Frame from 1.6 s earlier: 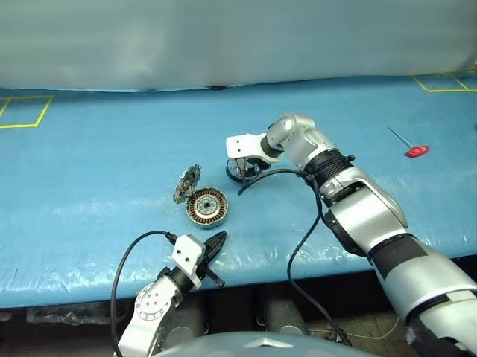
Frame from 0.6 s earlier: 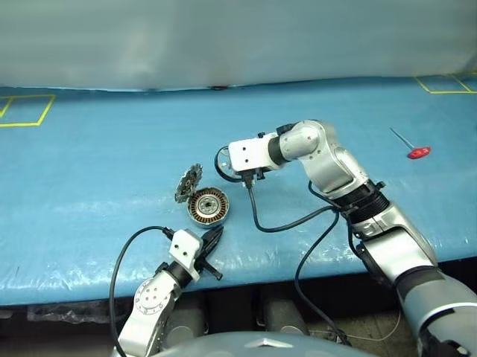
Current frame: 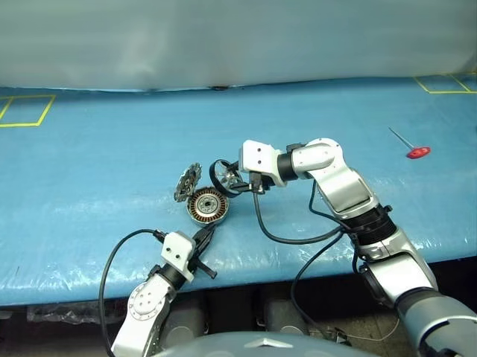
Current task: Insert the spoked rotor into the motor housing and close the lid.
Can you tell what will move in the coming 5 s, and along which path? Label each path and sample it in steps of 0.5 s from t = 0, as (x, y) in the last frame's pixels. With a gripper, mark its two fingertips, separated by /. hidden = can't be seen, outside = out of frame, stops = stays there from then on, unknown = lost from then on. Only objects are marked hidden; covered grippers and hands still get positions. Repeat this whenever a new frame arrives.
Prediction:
spoked rotor: (226, 178) (221, 185) (215, 192) (212, 194) (211, 196) (211, 196) (210, 197) (210, 199) (207, 205) stops
left gripper: (212, 223)/(215, 225) (205, 226)/(207, 228) (197, 228)/(199, 231) stops
right gripper: (230, 187)/(227, 167) (225, 193)/(223, 175) (220, 199)/(218, 182) (216, 202)/(215, 184) (215, 204)/(213, 186) (215, 205)/(212, 186) (215, 205)/(212, 187) (215, 209)/(212, 188) (214, 218)/(211, 188) (209, 198)/(209, 185) (202, 188)/(204, 185)

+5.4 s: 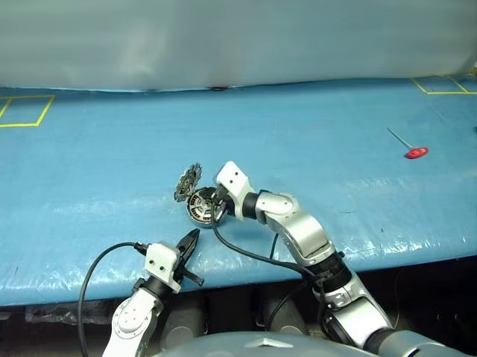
silver motor lid: (188, 182) (188, 182) (188, 182) (188, 182) (188, 182) (188, 182) (188, 182) (189, 183) (197, 190) (203, 197) (207, 201)
left gripper: (197, 228)/(199, 231) (196, 228)/(198, 231) (197, 227)/(199, 229) (195, 224)/(197, 226) (141, 216)/(144, 217) (124, 169)/(127, 170) (168, 162)/(170, 165) (183, 169)/(185, 172) (201, 176)/(202, 179) (211, 186)/(211, 189) (217, 194)/(217, 197)
right gripper: (203, 199)/(205, 196) (197, 202)/(198, 199) (192, 208)/(192, 205) (215, 191)/(216, 188) (226, 206)/(227, 203) (229, 205)/(230, 202) (236, 206)/(238, 203) (240, 210)/(242, 207) (238, 213)/(240, 210) stops

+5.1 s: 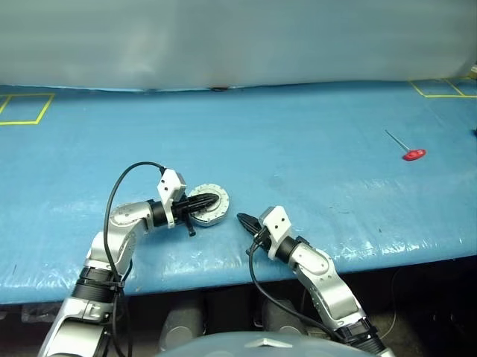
left gripper: (218, 196)/(218, 199) (218, 199)/(218, 202) (206, 183)/(208, 186) (192, 196)/(194, 199) (182, 211)/(184, 213) (181, 214)/(183, 216) (180, 213)/(182, 215) (179, 214)/(181, 216) (177, 214)/(179, 216) (177, 213)/(179, 215) (179, 207)/(181, 209)
right gripper: (237, 216)/(238, 213) (238, 216)/(240, 213) (227, 188)/(243, 174) (211, 195)/(228, 173) (198, 206)/(212, 179) (197, 211)/(209, 185) (196, 212)/(207, 187) stops

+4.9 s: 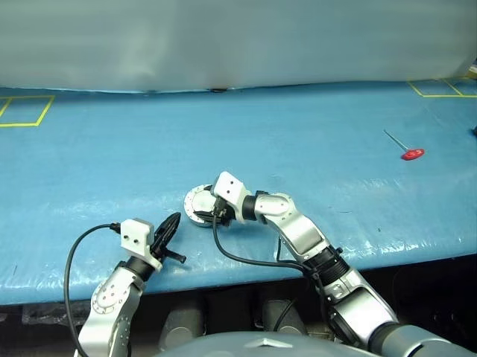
round motor housing: (205, 208) (205, 208) (205, 208) (207, 208) (212, 208) (215, 208) (217, 208) (216, 208) (215, 208) (213, 208) (210, 213)
silver motor lid: (204, 204) (204, 204) (205, 204) (207, 204) (212, 204) (215, 204) (217, 205) (216, 205) (215, 205) (213, 204) (209, 209)
left gripper: (178, 212)/(180, 214) (183, 187)/(185, 189) (189, 195)/(190, 198) (193, 197)/(194, 199) (198, 197)/(199, 200) (199, 198)/(201, 201) (201, 199)/(203, 201) (200, 199)/(202, 202) (200, 199)/(201, 202) (197, 200)/(198, 202) (195, 201)/(196, 203)
right gripper: (194, 213)/(204, 188) (194, 213)/(203, 188) (194, 213)/(204, 188) (196, 214)/(207, 188) (205, 219)/(219, 191) (228, 222)/(243, 201) (224, 205)/(230, 213) (225, 208)/(232, 216) (218, 199)/(227, 213) (218, 196)/(226, 210) (221, 214)/(227, 222)

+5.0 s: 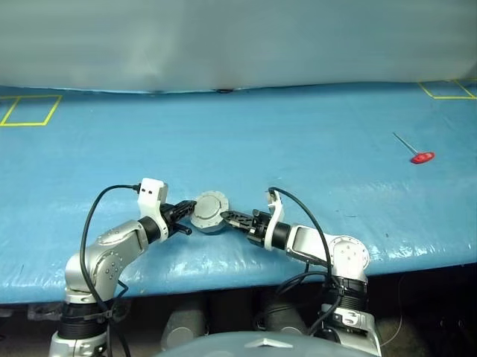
round motor housing: (210, 213) (215, 214) (216, 213) (215, 213) (215, 215) (215, 216) (213, 216) (218, 207) (222, 184) (212, 178) (192, 196)
silver motor lid: (209, 209) (215, 210) (215, 209) (215, 209) (215, 211) (215, 213) (213, 213) (218, 203) (221, 181) (212, 175) (192, 193)
left gripper: (195, 201)/(196, 203) (200, 201)/(201, 203) (200, 202)/(202, 204) (200, 202)/(201, 205) (200, 202)/(202, 205) (201, 202)/(203, 205) (192, 202)/(194, 204) (177, 195)/(176, 198) (183, 198)/(184, 205) (180, 188)/(187, 205) (185, 186)/(190, 209)
right gripper: (221, 214)/(227, 222) (209, 218)/(217, 229) (213, 209)/(221, 224) (222, 207)/(227, 219) (222, 210)/(228, 224) (221, 213)/(227, 226) (220, 215)/(227, 227) (227, 202)/(230, 217) (231, 182)/(231, 197) (223, 175)/(224, 190) (204, 191)/(207, 205)

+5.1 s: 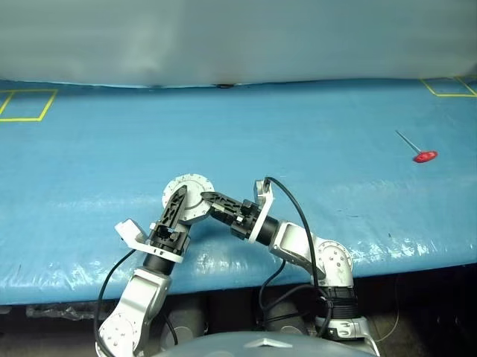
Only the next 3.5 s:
round motor housing: (188, 200) (188, 210) (187, 211) (178, 203) (153, 183) (136, 164) (146, 159) (144, 167)
silver motor lid: (188, 197) (188, 209) (187, 210) (178, 202) (153, 181) (135, 161) (146, 156) (143, 164)
left gripper: (186, 186)/(190, 210) (185, 189)/(188, 209) (185, 194)/(187, 208) (174, 186)/(178, 201) (149, 167)/(154, 183) (132, 149)/(137, 166) (141, 144)/(147, 162) (136, 153)/(142, 176)
right gripper: (200, 194)/(203, 208) (200, 203)/(204, 216) (201, 199)/(207, 214) (204, 201)/(211, 215) (201, 215)/(213, 212) (198, 219)/(219, 192) (204, 224)/(225, 198) (203, 223)/(225, 199)

